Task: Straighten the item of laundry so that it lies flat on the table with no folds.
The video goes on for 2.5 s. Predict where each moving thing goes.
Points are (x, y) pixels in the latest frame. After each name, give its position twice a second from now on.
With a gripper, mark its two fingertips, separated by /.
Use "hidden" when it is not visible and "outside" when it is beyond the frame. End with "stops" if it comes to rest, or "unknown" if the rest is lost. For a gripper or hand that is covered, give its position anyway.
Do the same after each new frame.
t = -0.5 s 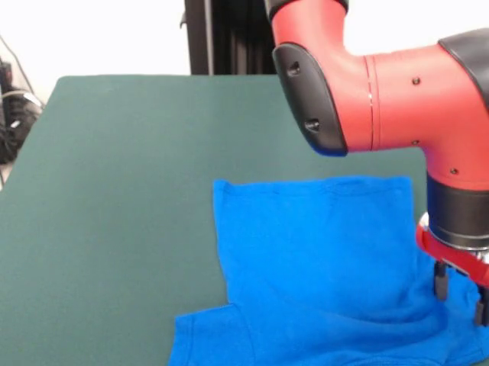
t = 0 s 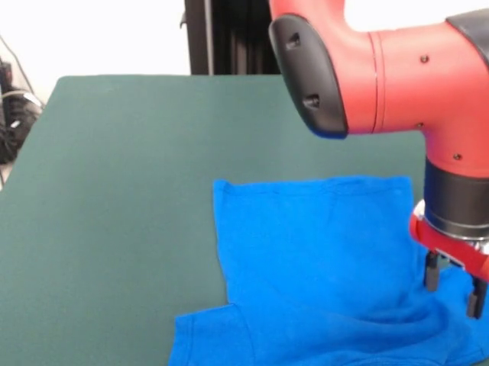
robot gripper: (431, 290)/(474, 317) outside outside outside outside (471, 303)/(487, 329)

